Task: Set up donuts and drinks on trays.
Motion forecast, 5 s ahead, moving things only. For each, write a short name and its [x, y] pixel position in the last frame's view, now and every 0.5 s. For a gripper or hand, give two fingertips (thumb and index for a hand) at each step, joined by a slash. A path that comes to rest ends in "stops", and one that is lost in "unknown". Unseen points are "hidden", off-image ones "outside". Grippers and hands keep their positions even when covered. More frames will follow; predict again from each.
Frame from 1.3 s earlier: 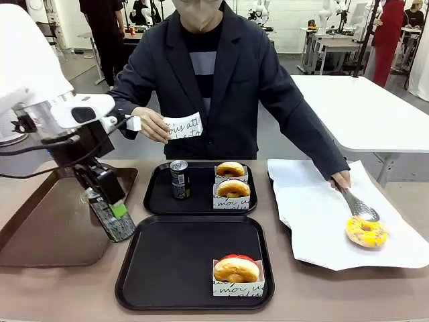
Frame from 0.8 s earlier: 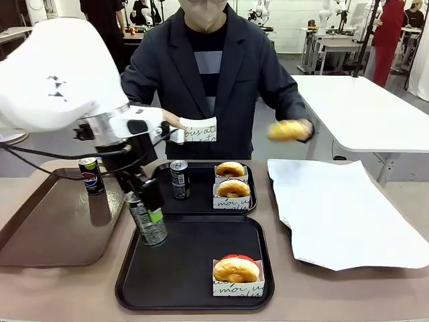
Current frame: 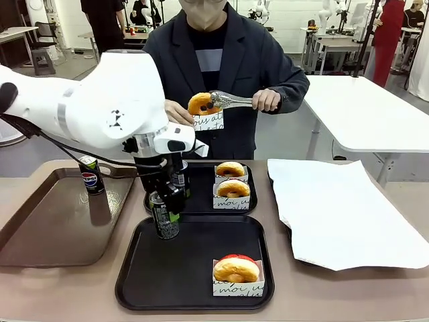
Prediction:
black and green soda can: [164, 215] [161, 225] [117, 225] [80, 226] [130, 227] [156, 224] stops
yellow sprinkled donut: [204, 107] [229, 152] [238, 226] stops
white printed paper holder: [206, 119] [232, 168] [237, 234] stops
metal tongs: [240, 101] [267, 82] [280, 83] [271, 88] [254, 94] [243, 93] [250, 97] [256, 101] [261, 104] [263, 106] [264, 108]
hand on the left: [190, 114]/[195, 123] [212, 160]/[217, 172] [219, 225]/[221, 240] [188, 146]/[190, 154] outside outside outside outside outside outside outside
hand on the right: [257, 96]/[254, 109] [273, 93]/[276, 99] [283, 91]/[285, 98] [270, 102]/[274, 106] [252, 109]/[255, 113] [242, 107]/[245, 112] [248, 110]/[250, 115] [254, 114]/[255, 119] [259, 116]/[260, 122] stops
robot's left gripper: [176, 220]/[163, 209] [172, 231]/[160, 219] [132, 230]/[122, 216] [89, 233]/[81, 217] [136, 232]/[125, 218] [169, 228]/[153, 219] [171, 230]/[148, 219] [175, 226]/[149, 213] [174, 218]/[148, 204] [168, 216]/[141, 201] [168, 215]/[141, 201]

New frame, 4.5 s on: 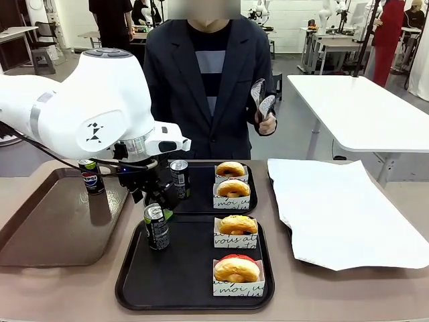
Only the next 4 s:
robot's left gripper: [168, 216]/[141, 201] [168, 215]/[141, 201] [105, 183]/[75, 176] [69, 175]/[36, 169] [71, 173]/[39, 171] [28, 143]/[18, 168] outside outside outside

